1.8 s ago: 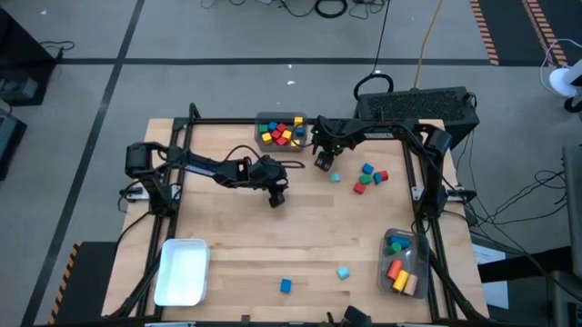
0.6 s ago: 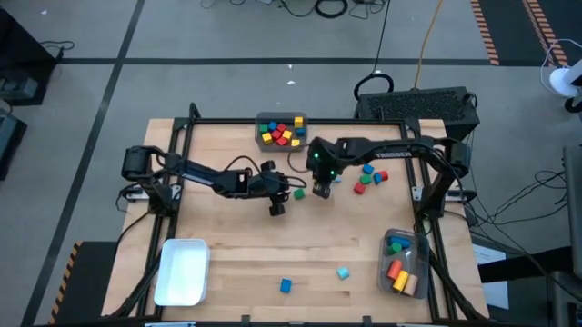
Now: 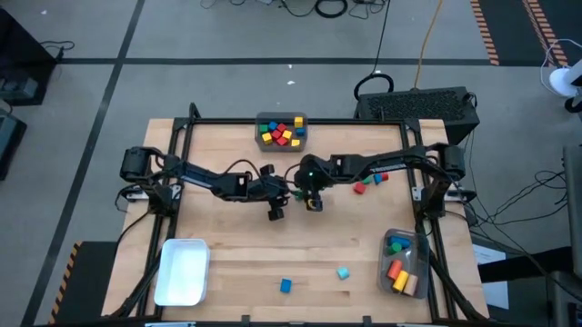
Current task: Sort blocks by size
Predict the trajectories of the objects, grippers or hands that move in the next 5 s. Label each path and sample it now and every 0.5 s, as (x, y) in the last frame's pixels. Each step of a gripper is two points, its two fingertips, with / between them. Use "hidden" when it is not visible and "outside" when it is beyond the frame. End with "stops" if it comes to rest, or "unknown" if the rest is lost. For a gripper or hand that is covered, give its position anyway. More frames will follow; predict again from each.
green cube: (299, 194) (296, 197) (295, 198) (296, 207) hidden hidden hidden (271, 203) hidden hidden hidden
robot's left gripper: (288, 187)/(290, 197) (287, 189)/(289, 199) (288, 192)/(289, 203) (293, 200)/(292, 211) (298, 205)/(296, 215) (298, 205)/(296, 215) (296, 204)/(295, 209) (277, 198)/(277, 203) (244, 230)/(244, 236) (207, 254)/(207, 260) (189, 268)/(189, 274)
robot's right gripper: (299, 197)/(299, 182) (299, 201)/(298, 188) (299, 198)/(299, 192) (296, 213)/(295, 208) (291, 214)/(290, 209) (290, 215)/(288, 210) (289, 215)/(287, 209) (295, 203)/(294, 196) (289, 213)/(288, 204) (291, 240)/(288, 231) (285, 247)/(284, 237)

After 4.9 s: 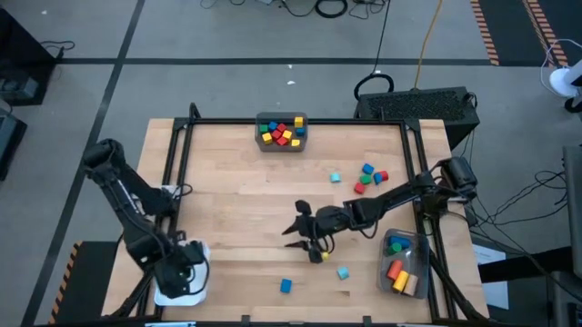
blue cube: (286, 285) (286, 285) (286, 285) (286, 285) (286, 281) (285, 281) (283, 280) (275, 277) (264, 273) (261, 273) (258, 272)
robot's left gripper: (189, 268)/(189, 274) (187, 267)/(188, 273) (187, 264)/(189, 274) (186, 271)/(188, 284) (194, 273)/(196, 288) (214, 264)/(217, 278) (243, 260)/(244, 274) (254, 264)/(251, 278) (260, 269)/(257, 282) (262, 271)/(259, 284) (263, 268)/(261, 280)
robot's right gripper: (285, 246)/(283, 236) (283, 263)/(281, 250) (275, 273)/(273, 258) (284, 287)/(281, 269) (288, 292)/(285, 274) (285, 288)/(283, 272) (285, 285)/(283, 274) (276, 285)/(274, 274) (264, 280)/(262, 270) (260, 280)/(257, 270) (258, 277)/(255, 267)

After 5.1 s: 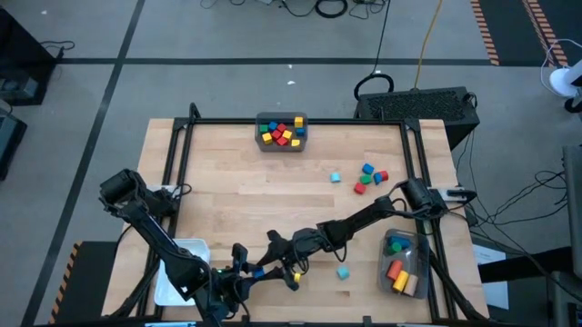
blue cube: (257, 272) (242, 270) (229, 269) hidden hidden hidden hidden hidden hidden (201, 257) hidden
light blue cube: (343, 272) (343, 272) (343, 272) (343, 272) hidden hidden hidden hidden (310, 280) (296, 275) (280, 266)
robot's left gripper: (263, 269)/(261, 279) (258, 270)/(257, 277) (221, 265)/(220, 272) (195, 266)/(195, 272) (193, 260)/(193, 267) (187, 257)/(188, 264) (188, 258)/(189, 266) (190, 255)/(191, 263) (205, 249)/(206, 258) (239, 266)/(237, 275) (257, 262)/(254, 271)
robot's right gripper: (258, 277)/(255, 267) (259, 278)/(256, 266) (280, 281)/(279, 268) (301, 270)/(303, 257) (331, 266)/(337, 255) (341, 273)/(348, 262) (343, 278)/(349, 267) (341, 276)/(345, 268) (323, 282)/(325, 275) (295, 282)/(295, 275) (278, 274)/(277, 267)

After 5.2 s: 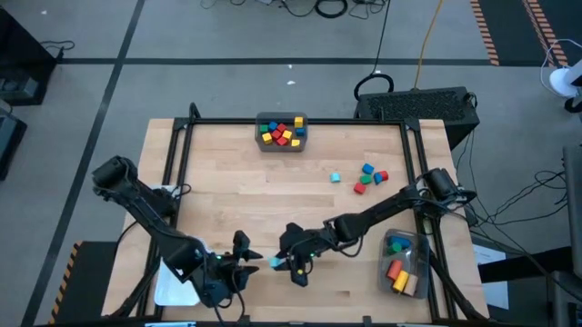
light blue cube: (275, 262) (272, 263) (271, 263) (270, 262) (258, 256) (242, 250) hidden hidden hidden hidden hidden
robot's left gripper: (263, 258)/(259, 269) (276, 260)/(271, 271) (280, 262)/(275, 271) (279, 264)/(276, 269) (268, 255)/(266, 261) (227, 248)/(226, 254) (197, 258)/(197, 264) (190, 255)/(190, 261) (191, 253)/(192, 262) (193, 253)/(194, 263) (201, 250)/(203, 260)
robot's right gripper: (275, 268)/(275, 261) (272, 268)/(272, 261) (272, 270)/(271, 263) (272, 270)/(271, 262) (277, 266)/(276, 255) (313, 237)/(316, 227) (330, 226)/(332, 216) (344, 211)/(346, 201) (352, 197)/(355, 187) (377, 183)/(382, 175) (369, 180)/(376, 174)

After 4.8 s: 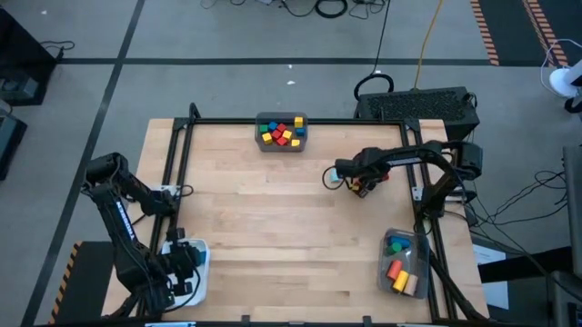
blue cube: hidden (377, 178) hidden hidden hidden (326, 201) (301, 221) (290, 234) stops
red cube: (359, 188) (359, 188) (358, 189) (351, 191) (335, 195) (318, 199) stops
robot's left gripper: (198, 251)/(200, 262) (202, 251)/(204, 262) (209, 252)/(211, 263) (219, 246)/(221, 257) (237, 241)/(239, 253) (248, 232)/(251, 243) (263, 229)/(267, 239) (281, 233)/(282, 244) (283, 227)/(285, 245) (288, 221)/(292, 241) (291, 228)/(293, 242)
robot's right gripper: (374, 180)/(381, 173) (367, 181)/(375, 175) (371, 182)/(377, 176) (375, 187)/(378, 184) (357, 191)/(360, 188) (322, 204)/(324, 200) (294, 228)/(294, 224) (285, 236)/(285, 232) stops

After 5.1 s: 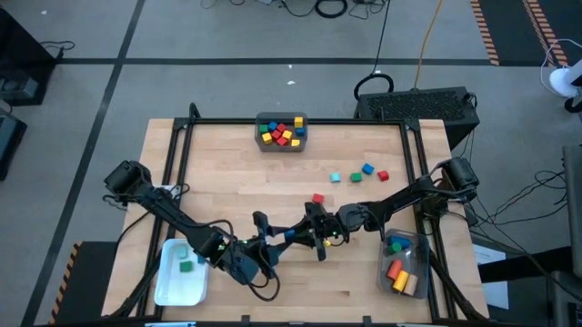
blue cube: (290, 235) (290, 237) (290, 235) (289, 233) (287, 230) (269, 231) hidden hidden hidden hidden hidden
robot's left gripper: (291, 229)/(293, 242) (293, 232)/(294, 245) (296, 231)/(296, 245) (295, 229)/(296, 241) (293, 225)/(294, 236) (275, 223)/(277, 234) (241, 239)/(242, 250) (205, 244)/(206, 256) (190, 256)/(190, 268) (189, 261)/(190, 274) (194, 253)/(195, 267)
robot's right gripper: (285, 237)/(285, 233) (285, 238)/(285, 234) (285, 237)/(285, 233) (285, 235)/(285, 232) (284, 233)/(284, 227) (295, 231)/(297, 220) (306, 224)/(310, 214) (309, 214)/(313, 204) (309, 208)/(316, 194) (310, 206)/(316, 192) (316, 206)/(323, 192)

